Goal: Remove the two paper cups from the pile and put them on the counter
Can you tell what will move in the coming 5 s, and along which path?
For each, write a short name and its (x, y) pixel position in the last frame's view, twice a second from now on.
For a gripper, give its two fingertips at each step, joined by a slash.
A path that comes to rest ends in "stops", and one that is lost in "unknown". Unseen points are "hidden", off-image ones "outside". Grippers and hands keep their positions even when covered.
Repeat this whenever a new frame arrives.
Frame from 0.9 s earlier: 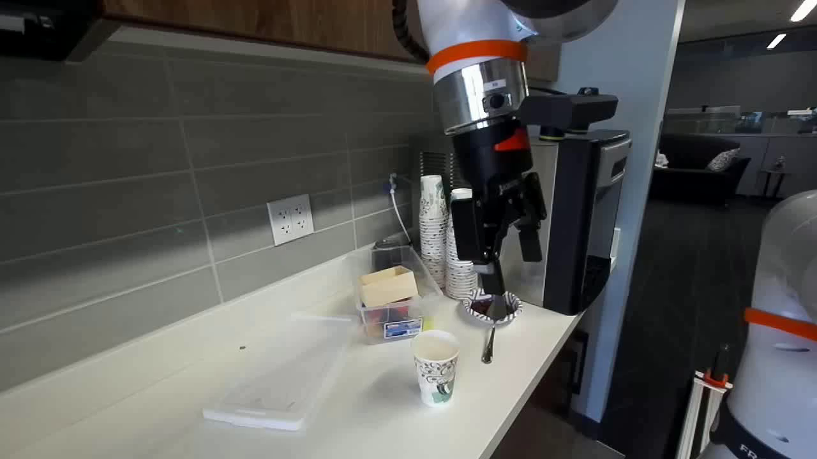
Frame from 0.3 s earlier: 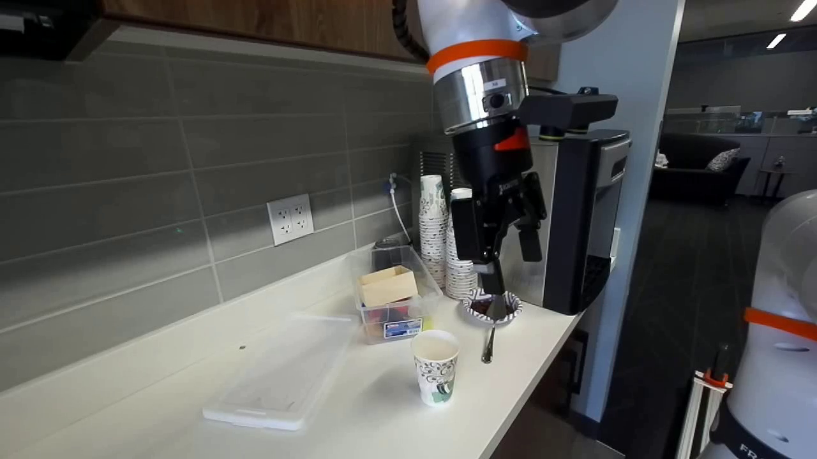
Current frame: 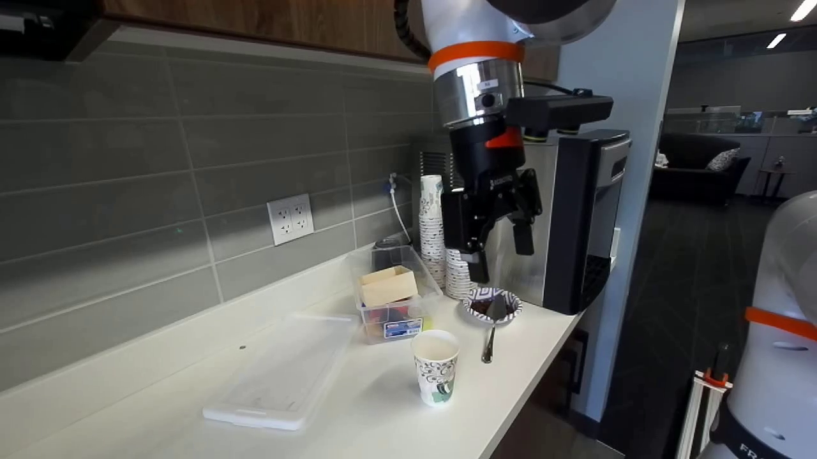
two nested patterned paper cups: (462, 213) (462, 213) (462, 213) (462, 213) (462, 213) (462, 213) (462, 213) (462, 213) (461, 212) (458, 208) (459, 194)
gripper: (524, 254)/(483, 280) (503, 213)/(453, 218) (489, 167)/(445, 157) (483, 153)/(447, 138) (496, 166)/(465, 150) (491, 187)/(463, 172) (489, 197)/(463, 182) (483, 204)/(461, 192) (471, 200)/(464, 195) (468, 194)/(465, 192) (468, 177)/(466, 175)

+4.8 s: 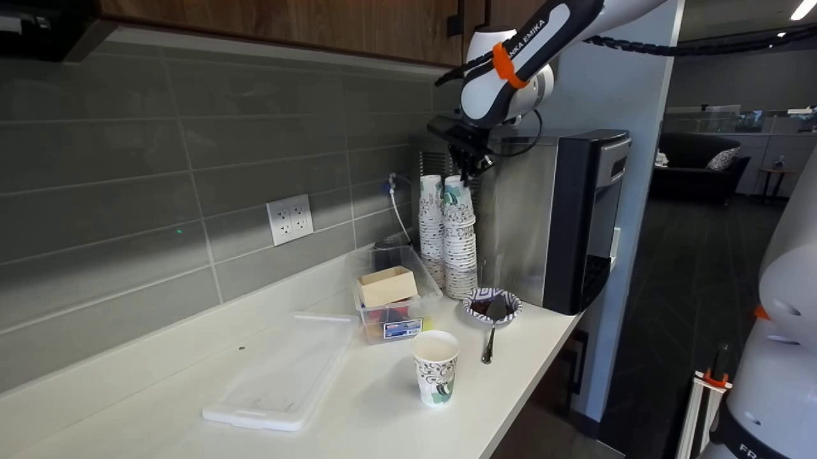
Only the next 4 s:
two nested patterned paper cups: (458, 201) (459, 184) (445, 180) (424, 189) (379, 249) (345, 329) (365, 401) (386, 412) (388, 403)
gripper: (467, 185)/(465, 183) (468, 165)/(466, 163) (465, 145)/(462, 143) (437, 166)/(433, 164) (397, 216)/(393, 214) (365, 285)/(359, 283) (387, 360)/(381, 359) (391, 367)/(386, 367) (396, 349)/(368, 350)

